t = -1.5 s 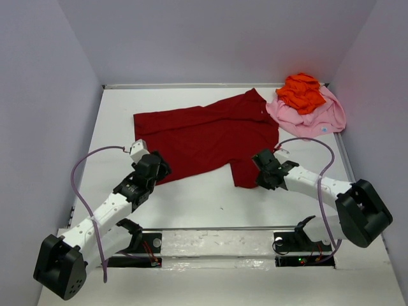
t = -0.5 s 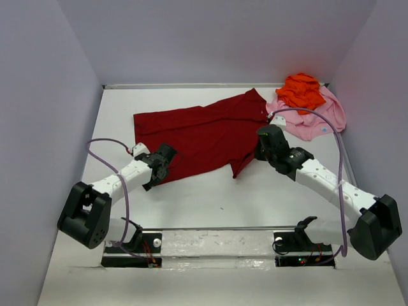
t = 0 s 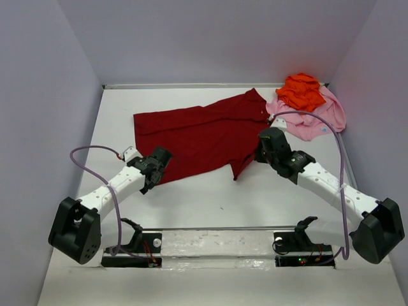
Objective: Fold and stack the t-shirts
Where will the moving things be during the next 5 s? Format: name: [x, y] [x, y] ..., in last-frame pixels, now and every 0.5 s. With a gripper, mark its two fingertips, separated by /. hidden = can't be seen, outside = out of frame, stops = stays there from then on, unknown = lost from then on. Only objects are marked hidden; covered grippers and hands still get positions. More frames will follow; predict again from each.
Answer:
dark red t-shirt: [209, 137] [209, 137] [209, 137] [209, 137] [211, 135] [212, 133] [212, 127] [211, 125] [210, 124] stops
left gripper: [159, 179]/[143, 193] [156, 181]/[143, 192] [153, 183]/[144, 190] [150, 180]/[144, 184] [150, 161]/[147, 163] [152, 158]/[148, 160] [151, 146]/[147, 148] [153, 134]/[149, 136] [146, 127]/[141, 130] [145, 123]/[137, 129] [142, 115]/[126, 127]
right gripper: [254, 157]/[258, 161] [255, 160]/[259, 163] [256, 162]/[260, 165] [257, 162]/[261, 165] [256, 152]/[259, 154] [256, 134]/[260, 136] [257, 110]/[261, 112] [249, 107]/[253, 108] [248, 106]/[252, 108] [246, 106]/[252, 107] [245, 104]/[267, 101]

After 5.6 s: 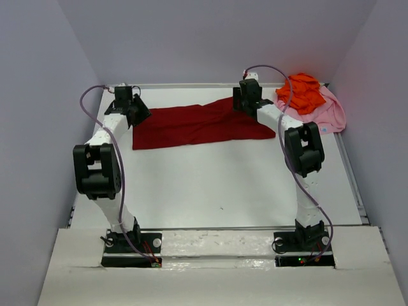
dark red t-shirt: [208, 123] [208, 123] [212, 126] [214, 132] [215, 140] [214, 149] [214, 149] [214, 149] [214, 149] [215, 151] [222, 157]
left gripper: [150, 114]/[133, 126] [157, 129]/[143, 137] [164, 139]/[149, 147] [180, 159]/[164, 167] [193, 172]/[175, 180] [196, 171]/[174, 178] [171, 118]/[135, 115] [163, 111]/[124, 107] [160, 115]/[120, 112] stops
right gripper: [235, 109]/[259, 106] [236, 115]/[259, 113] [241, 114]/[261, 113] [237, 110]/[257, 111] [234, 110]/[254, 111] [227, 113]/[247, 113] [197, 135]/[214, 132] [178, 171]/[195, 164] [168, 203]/[184, 194] [177, 209]/[194, 201] [214, 223]/[231, 216]

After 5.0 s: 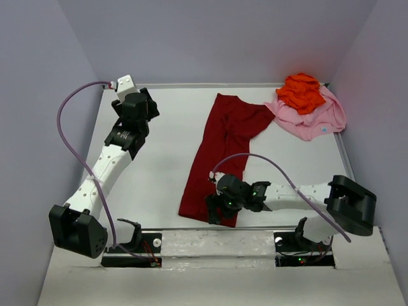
dark red t-shirt: [222, 157] [223, 159] [223, 159] [222, 159] [221, 158] [217, 157] [217, 156] [217, 156] [217, 155] [217, 150] [218, 141]
right gripper: [214, 223]/[231, 216] [217, 189]/[232, 184] [207, 129]/[222, 127] [217, 110]/[232, 111] [221, 112]/[236, 113] [209, 105]/[224, 110] [212, 103]/[228, 108] [210, 120]/[225, 120] [207, 130]/[222, 128] [204, 131]/[219, 128] [209, 116]/[224, 113]

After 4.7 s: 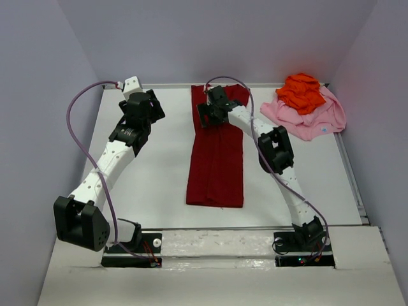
left gripper: [164, 115]/[124, 112] [166, 116]/[127, 113] [173, 132]/[140, 132] [190, 173]/[171, 184] [189, 181]/[169, 194] [195, 179]/[176, 191] [197, 181]/[182, 192] [194, 185]/[186, 192] [195, 189]/[188, 195] [196, 192]/[190, 198] [196, 194]/[191, 199]
right gripper: [203, 127]/[217, 124] [212, 111]/[227, 108] [226, 124]/[241, 123] [247, 185]/[261, 188] [240, 188]/[255, 193] [230, 186]/[246, 192] [227, 195]/[241, 200] [232, 199]/[240, 203] [234, 198]/[240, 202] [235, 197]/[240, 202] [241, 198]/[245, 203]

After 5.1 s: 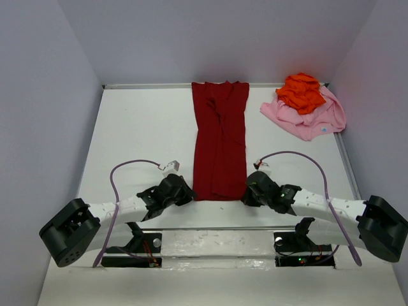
dark red t-shirt: [220, 140] [220, 140] [220, 140] [219, 149] [218, 146] [216, 144] [215, 143] [215, 140] stops
left gripper: [196, 194]/[191, 200] [195, 194]/[191, 200] [195, 194]/[191, 200] [196, 208]/[192, 213] [194, 197]/[190, 201] [192, 186]/[188, 190] [194, 175]/[191, 179] [200, 164]/[196, 167] [201, 151]/[194, 153] [205, 143]/[183, 142] [198, 126]/[164, 122]
right gripper: [242, 199]/[246, 203] [236, 198]/[247, 202] [242, 198]/[246, 201] [247, 203]/[251, 207] [244, 192]/[248, 197] [241, 182]/[245, 186] [230, 171]/[234, 175] [223, 159]/[226, 162] [220, 145]/[227, 148] [217, 142]/[237, 141] [213, 146]/[237, 142]

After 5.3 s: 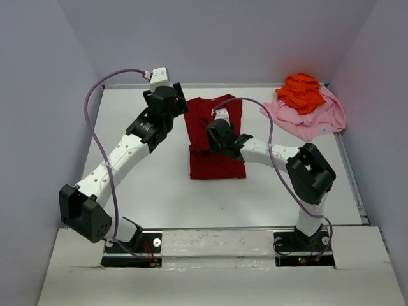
dark red t-shirt: [215, 137] [215, 137] [214, 136] [214, 132] [215, 129] [217, 126] stops
left gripper: [187, 112]/[149, 107] [180, 119]/[143, 114] [180, 119]/[142, 113] [180, 119]/[142, 113] [180, 119]/[142, 113] [180, 119]/[142, 113] [183, 132]/[152, 131] [188, 148]/[164, 154] [193, 161]/[176, 171] [197, 160]/[181, 171] [198, 158]/[186, 168]
right gripper: [211, 151]/[231, 146] [208, 159]/[225, 157] [208, 163]/[222, 162] [207, 157]/[220, 157] [208, 150]/[221, 149] [206, 139]/[219, 139] [215, 145]/[228, 146] [229, 156]/[241, 157] [239, 165]/[251, 167] [236, 165]/[247, 168] [236, 165]/[247, 168]

